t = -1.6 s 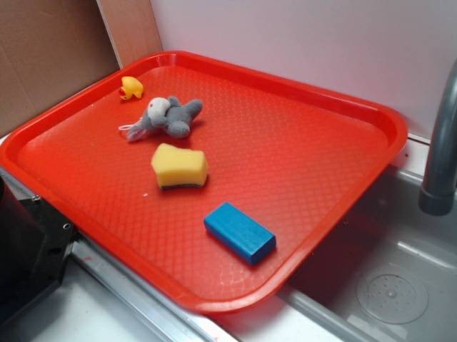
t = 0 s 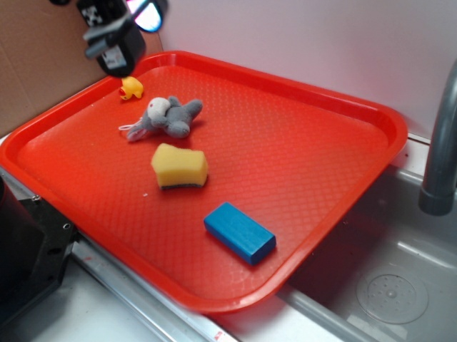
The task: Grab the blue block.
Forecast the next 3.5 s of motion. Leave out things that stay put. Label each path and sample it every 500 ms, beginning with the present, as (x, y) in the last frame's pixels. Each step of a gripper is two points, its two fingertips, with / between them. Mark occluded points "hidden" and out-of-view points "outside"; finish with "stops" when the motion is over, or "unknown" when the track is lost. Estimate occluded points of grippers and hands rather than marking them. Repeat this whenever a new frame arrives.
blue rectangular block: (240, 233) (240, 233) (240, 233) (240, 233) (241, 235) (240, 224) (221, 160) (193, 95)
robot's right gripper: (166, 33)/(146, 67) (199, 80)/(144, 119) (219, 141)/(166, 187) (244, 190)/(197, 237) (249, 222)/(202, 267) (243, 232)/(209, 267) (222, 181)/(198, 212) (154, 72)/(155, 95)

